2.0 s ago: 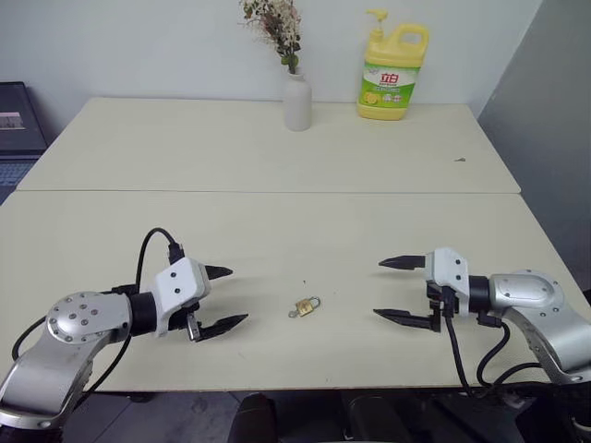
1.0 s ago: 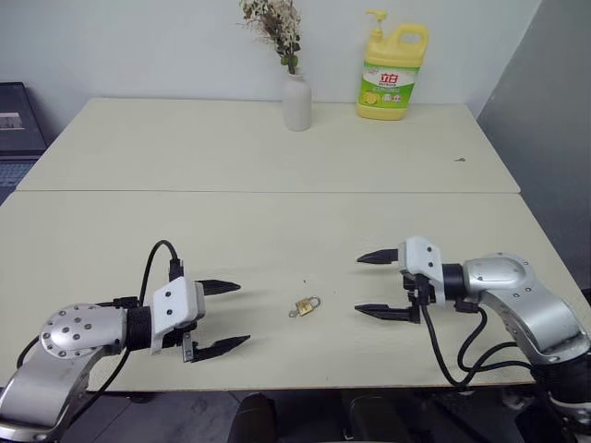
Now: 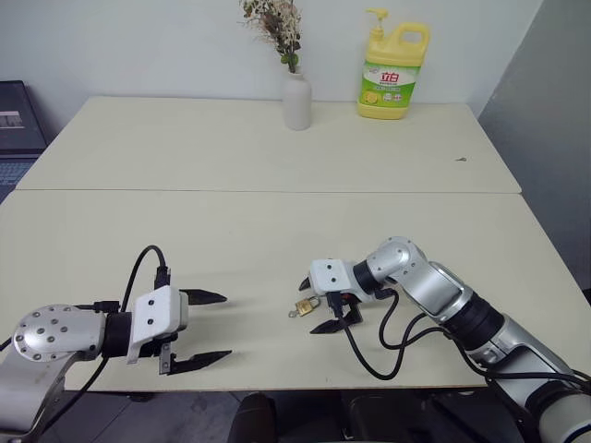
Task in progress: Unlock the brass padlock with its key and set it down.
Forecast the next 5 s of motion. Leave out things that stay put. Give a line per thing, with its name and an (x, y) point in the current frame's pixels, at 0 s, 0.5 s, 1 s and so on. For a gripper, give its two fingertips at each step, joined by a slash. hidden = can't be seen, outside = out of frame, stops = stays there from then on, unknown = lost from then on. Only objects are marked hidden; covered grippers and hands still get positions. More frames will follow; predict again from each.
brass padlock: (307, 305) (306, 305) (304, 305) (321, 287) (353, 221) (354, 193) (344, 192) (337, 192) stops
small silver key: (294, 313) (294, 313) (290, 311) (307, 289) (340, 218) (341, 189) (329, 189) (321, 191) stops
left gripper: (227, 299)/(233, 352) (230, 300)/(235, 352) (235, 298)/(239, 350) (241, 262)/(255, 304) (257, 226)/(273, 264) (272, 209)/(287, 246) (291, 187)/(305, 226) (307, 176)/(319, 214) (314, 174)/(323, 211) (324, 189)/(327, 200) (326, 193)/(328, 197)
right gripper: (298, 290)/(309, 332) (295, 291)/(306, 333) (295, 301)/(299, 316) (314, 281)/(315, 294) (349, 212)/(346, 225) (351, 182)/(347, 197) (341, 180)/(337, 197) (333, 180)/(330, 199) stops

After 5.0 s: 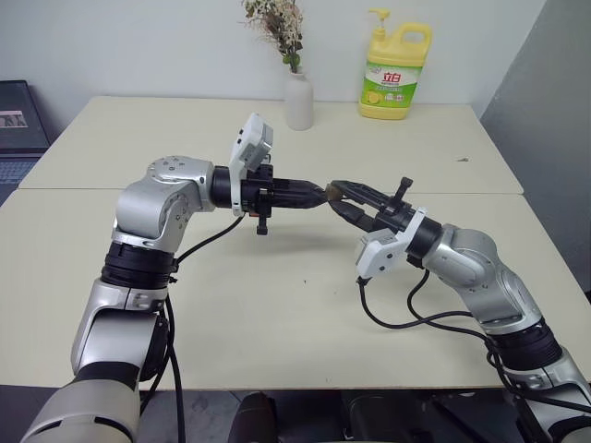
left gripper: (326, 193)/(328, 197) (317, 185)/(320, 202) (320, 189)/(322, 198) (323, 194)/(324, 197) (321, 195)/(321, 198) (320, 195)/(320, 200) (321, 191)/(323, 204) (322, 186)/(326, 207) (326, 187)/(330, 207) (329, 193)/(332, 202) (329, 194)/(332, 201)

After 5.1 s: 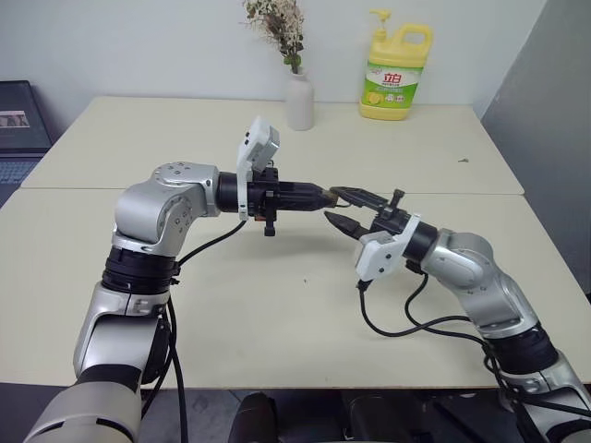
right gripper: (330, 188)/(323, 211) (361, 204)/(349, 235) (347, 204)/(346, 207) (335, 197)/(335, 201) (339, 200)/(339, 204) (334, 210)/(334, 214) (333, 221)/(333, 225) (343, 230)/(343, 232) (334, 209)/(334, 212) (334, 215)/(334, 219) (334, 222)/(334, 225)

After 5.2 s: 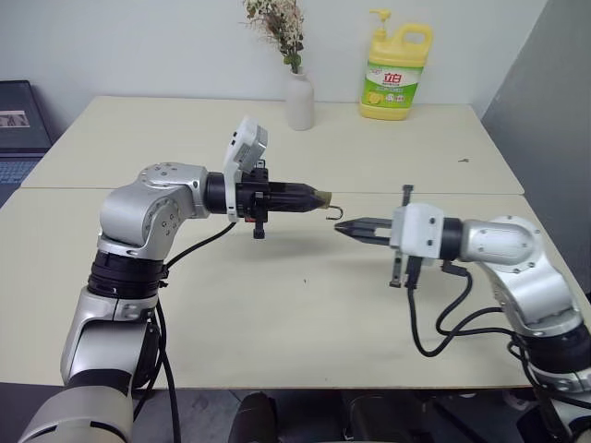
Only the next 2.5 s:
brass padlock: (326, 203) (317, 228) (308, 264) (301, 270) stops
left gripper: (320, 194)/(325, 203) (310, 219)/(315, 227) (303, 257)/(308, 263) (296, 262)/(306, 273) (269, 240)/(282, 267) (249, 254)/(257, 293)
right gripper: (334, 224)/(334, 228) (364, 213)/(356, 259) (354, 247)/(350, 302) (351, 257)/(350, 312) (349, 260)/(349, 313) (351, 257)/(348, 306)

